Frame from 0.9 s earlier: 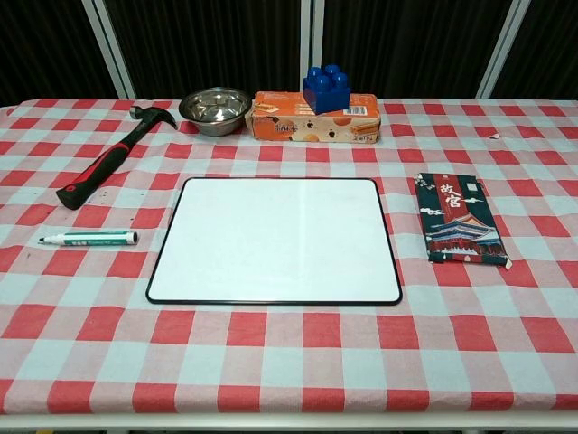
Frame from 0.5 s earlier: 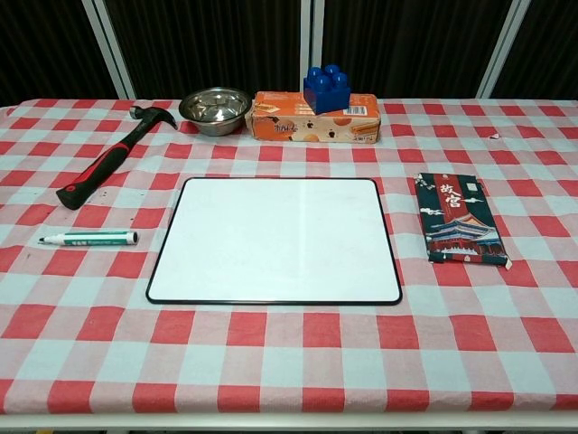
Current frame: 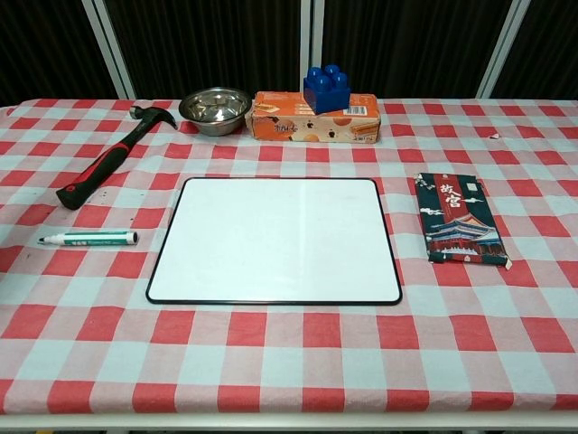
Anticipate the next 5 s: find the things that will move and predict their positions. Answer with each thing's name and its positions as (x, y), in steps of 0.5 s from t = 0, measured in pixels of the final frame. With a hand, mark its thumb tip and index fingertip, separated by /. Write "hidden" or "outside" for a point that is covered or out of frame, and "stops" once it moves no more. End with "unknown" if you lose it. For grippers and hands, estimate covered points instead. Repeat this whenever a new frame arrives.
green and white marker pen: (88, 239) (88, 239) (88, 239) (88, 240) (90, 238) (151, 191) (228, 186) (240, 199) (274, 209) (286, 182) (271, 193)
left robot hand: outside (91, 229)/(87, 211) (98, 239)/(92, 222) (102, 248)/(94, 232) (106, 245)/(94, 231) (164, 195)/(152, 182) (237, 190)/(228, 176) (248, 205)/(240, 191) (284, 215)/(275, 201) (295, 187)/(285, 174) (281, 196)/(271, 185)

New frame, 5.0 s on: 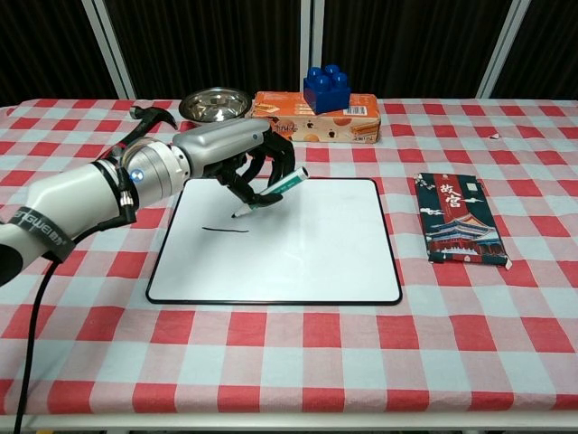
green and white marker pen: (271, 193) (260, 221) (255, 206) (266, 200) (269, 205) (264, 210) (284, 215) (269, 177) (151, 189) (94, 225) (97, 233)
left robot hand: (281, 196)/(271, 185) (272, 226)/(262, 213) (267, 211)/(256, 198) (279, 203)/(267, 192) (283, 208)/(271, 198) (277, 212)/(265, 203) (300, 218)/(286, 208) (284, 181)/(270, 171) (167, 195)/(155, 182) (107, 230)/(101, 216) outside

